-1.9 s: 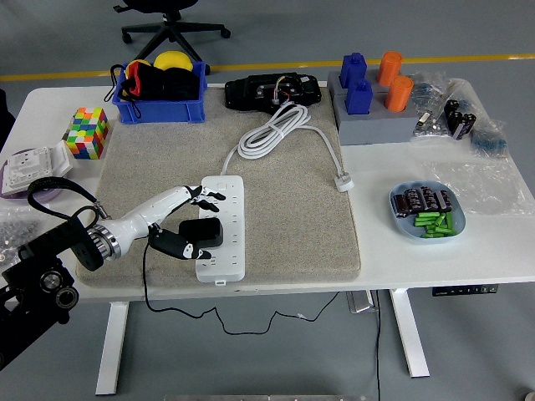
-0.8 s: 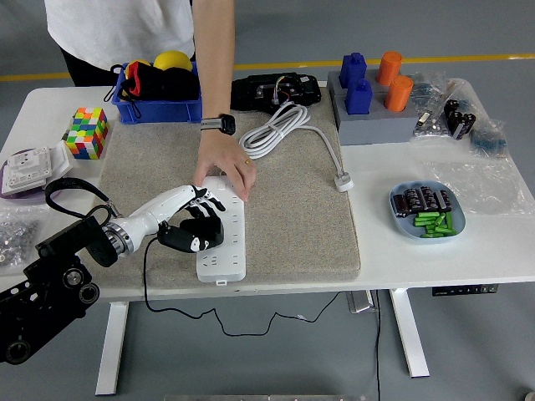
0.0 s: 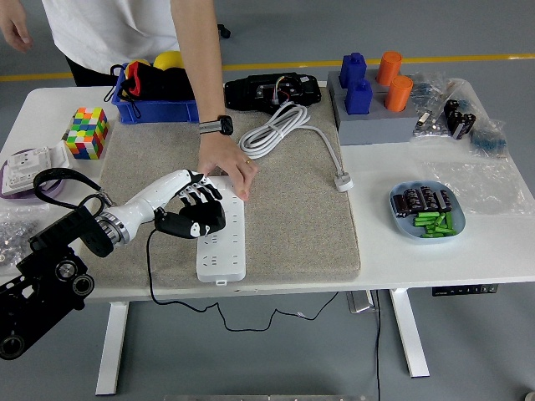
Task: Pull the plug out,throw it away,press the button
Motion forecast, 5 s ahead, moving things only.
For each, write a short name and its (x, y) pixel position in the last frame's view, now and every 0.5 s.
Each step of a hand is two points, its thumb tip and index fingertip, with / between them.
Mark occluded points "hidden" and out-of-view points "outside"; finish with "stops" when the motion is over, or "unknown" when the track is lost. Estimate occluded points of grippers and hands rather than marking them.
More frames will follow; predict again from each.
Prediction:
black power adapter plug: (202, 218) (168, 197) (159, 205) (156, 209) stops
black and white robot hand: (208, 229)/(222, 198) (176, 206)/(185, 176) (166, 211)/(174, 185) (172, 214)/(173, 171) (187, 200)/(189, 152) (203, 188)/(212, 165) (211, 185)/(224, 184) (213, 183)/(226, 186) (211, 182)/(224, 185) (209, 183)/(223, 187) (206, 166)/(220, 169)
human hand with watch and ring on the right: (200, 183)/(245, 200) (210, 167)/(249, 189) (226, 164)/(252, 183) (225, 165)/(252, 183) (225, 165)/(252, 183) (222, 166)/(249, 184) (220, 168)/(244, 184) stops
human hand on the left: (28, 43)/(23, 52) (86, 32)/(82, 40) (114, 33)/(110, 43) (116, 41)/(112, 49) (124, 44)/(120, 52) (130, 49)/(129, 56) stops

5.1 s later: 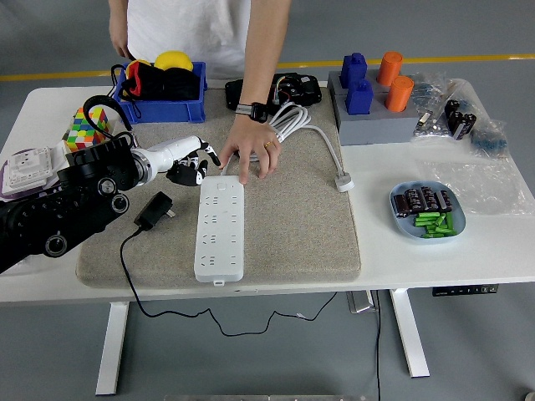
black and white robot hand: (206, 162)/(219, 165) (191, 142)/(203, 130) (123, 118)/(122, 93) (73, 116)/(64, 88) (54, 111)/(43, 83) (49, 106)/(39, 78) (57, 118)/(47, 89) (53, 121)/(44, 93) (51, 125)/(41, 97) stops
human hand with watch and ring on the right: (221, 168)/(242, 184) (221, 168)/(246, 185) (220, 155)/(245, 176) (156, 75)/(177, 82) (42, 45)/(57, 44) outside outside outside outside outside outside
human hand on the left: (131, 50)/(129, 58) (133, 49)/(131, 56) (112, 34)/(110, 42) (74, 18)/(70, 25) outside outside outside outside outside outside outside

